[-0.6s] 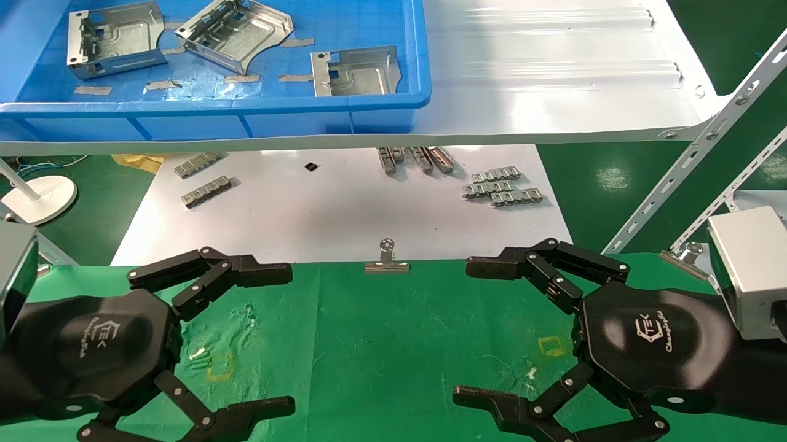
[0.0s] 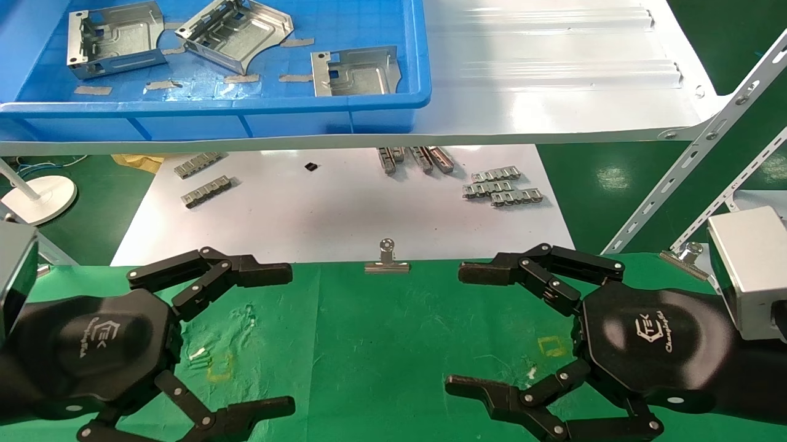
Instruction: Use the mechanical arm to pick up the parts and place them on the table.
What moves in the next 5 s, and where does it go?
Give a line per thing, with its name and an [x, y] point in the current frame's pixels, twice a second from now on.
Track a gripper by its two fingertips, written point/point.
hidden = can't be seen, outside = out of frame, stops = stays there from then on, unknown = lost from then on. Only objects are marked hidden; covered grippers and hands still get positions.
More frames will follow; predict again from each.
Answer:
silver sheet-metal bracket: [235, 33] [235, 33] [235, 33] [235, 33] [235, 33] [235, 33] [235, 33] [231, 31] [221, 21] [227, 7] [253, 34]
robot's left gripper: [291, 389]/[288, 280] [291, 389]/[288, 280] [291, 389]/[288, 280] [291, 389]/[288, 280] [289, 236]/[271, 151] outside outside [217, 17]/outside [197, 5]/outside outside outside
robot's right gripper: [457, 390]/[460, 275] [444, 363]/[448, 293] [439, 337]/[441, 314] [439, 329]/[440, 322] [439, 329]/[440, 322] [439, 328]/[440, 322] [439, 329]/[440, 322] [439, 336]/[441, 315] [444, 362]/[448, 293] [457, 390]/[460, 275] [462, 398]/[465, 270]

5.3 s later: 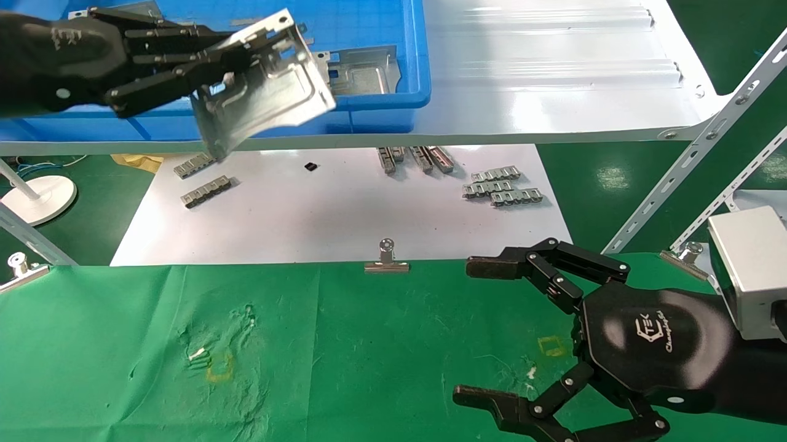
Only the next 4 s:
silver sheet-metal bracket: [262, 86] [222, 303] [215, 379] [213, 375] stops
robot's left gripper: [235, 41]/[231, 31] [227, 260]/[226, 248] [214, 337]/[215, 327] [216, 330]/[217, 320] [221, 306]/[218, 283] [217, 308]/[206, 264] [236, 314]/[223, 254] [258, 319]/[246, 251] [275, 336]/[266, 255]

